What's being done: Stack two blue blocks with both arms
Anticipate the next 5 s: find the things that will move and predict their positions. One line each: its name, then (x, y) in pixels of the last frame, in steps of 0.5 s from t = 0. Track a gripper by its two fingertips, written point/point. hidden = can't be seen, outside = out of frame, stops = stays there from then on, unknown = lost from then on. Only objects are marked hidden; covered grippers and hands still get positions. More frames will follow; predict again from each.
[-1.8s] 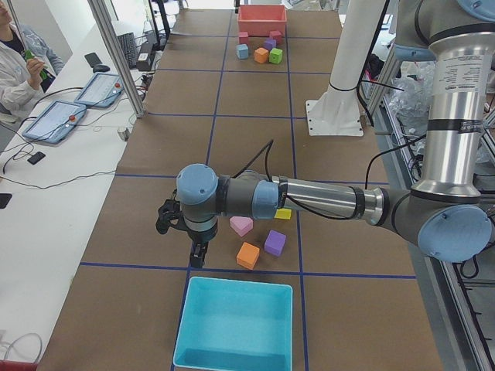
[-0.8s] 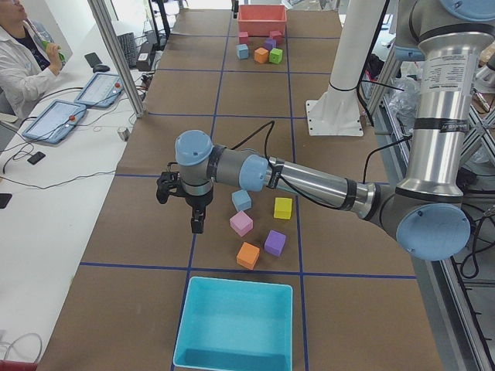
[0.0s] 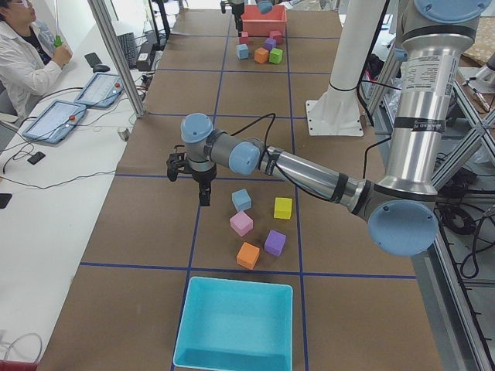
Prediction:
light blue block: (242, 52) (242, 52) (242, 52) (242, 52) (242, 52) (242, 52) (242, 52) (242, 51) (240, 49) (241, 54) (247, 70)
robot's left gripper: (206, 205)/(208, 183) (208, 204)/(210, 182) (209, 204)/(210, 182) (209, 205)/(210, 183) (209, 205)/(211, 183) (209, 206)/(211, 184) (209, 206)/(211, 184) (210, 205)/(211, 183) (216, 206)/(215, 184) (225, 207)/(221, 187) (231, 207)/(226, 188)
robot's right gripper: (240, 36)/(237, 29) (239, 44)/(236, 37) (240, 49)/(237, 41) (241, 51)/(238, 43) (241, 51)/(238, 44) (242, 52)/(238, 44) (242, 55)/(239, 49) (241, 55)/(239, 50) (239, 51)/(236, 46) (239, 59)/(238, 54) (244, 73)/(244, 68)

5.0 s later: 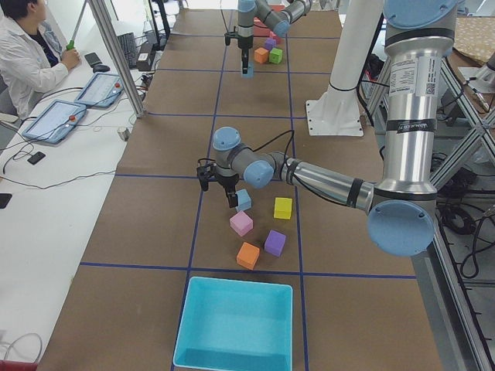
light blue block: (247, 70) (250, 75) (256, 85) (255, 90) (253, 94) (250, 97) (247, 102) (244, 108) (242, 110) stops
light blue block: (241, 200) (241, 200) (241, 200) (241, 200) (241, 200) (241, 200) (241, 199) (240, 198) (241, 193) (235, 172) (227, 145)
robot's left gripper: (231, 207)/(225, 188) (239, 202)/(233, 184) (246, 203)/(239, 185) (248, 204)/(242, 187) (245, 205)/(239, 188) (243, 206)/(238, 189) (241, 206)/(237, 191) (240, 204)/(237, 192) (241, 195)/(238, 184) (235, 172)/(232, 162) (226, 140)/(223, 130)
robot's right gripper: (244, 73)/(244, 68) (249, 81)/(250, 76) (255, 89)/(255, 84) (253, 94)/(253, 88) (249, 99)/(250, 92) (247, 102)/(247, 96) (243, 107)/(244, 100) (240, 112)/(241, 105) (239, 113)/(240, 106) (237, 112)/(239, 102) (226, 97)/(229, 88)

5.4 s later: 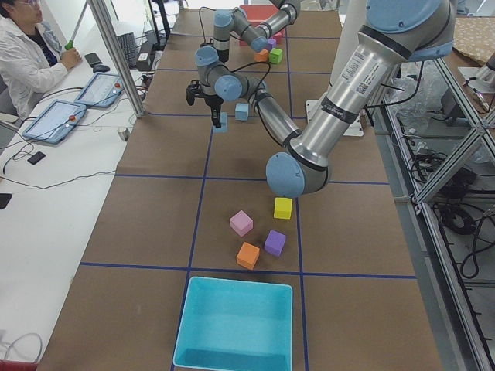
light blue block: (220, 122) (224, 112) (229, 103) (235, 102) (240, 101) stops
robot's left gripper: (218, 127)/(219, 118) (218, 115)/(220, 107) (227, 108)/(228, 100) (233, 105)/(234, 98) (239, 106)/(240, 99) (241, 106)/(242, 99) (240, 106)/(241, 99) (239, 106)/(240, 99) (237, 106)/(239, 95) (230, 105)/(232, 92) (207, 111)/(214, 98)
robot's right gripper: (219, 85)/(220, 76) (213, 70)/(214, 62) (213, 68)/(214, 59) (213, 68)/(214, 59) (213, 68)/(214, 59) (213, 68)/(213, 59) (213, 68)/(213, 59) (213, 68)/(213, 59) (213, 68)/(213, 59) (215, 61)/(215, 53) (217, 40)/(216, 32)

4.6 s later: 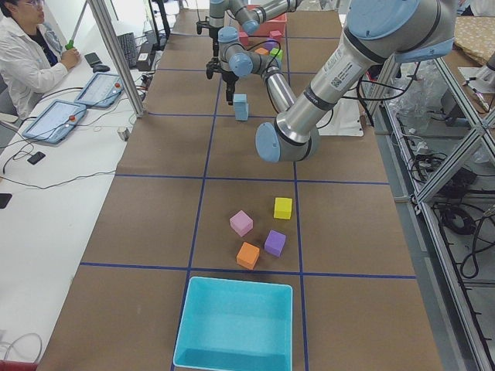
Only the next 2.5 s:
robot's left gripper: (227, 105)/(230, 92) (202, 115)/(210, 101) (174, 148)/(187, 131) (165, 208)/(180, 186) (177, 246)/(189, 220) (184, 255)/(194, 228)
robot's right gripper: (216, 58)/(216, 50) (217, 37)/(217, 29) (229, 16)/(231, 10) (241, 11)/(243, 5) (246, 10)/(248, 4) (247, 10)/(248, 4)

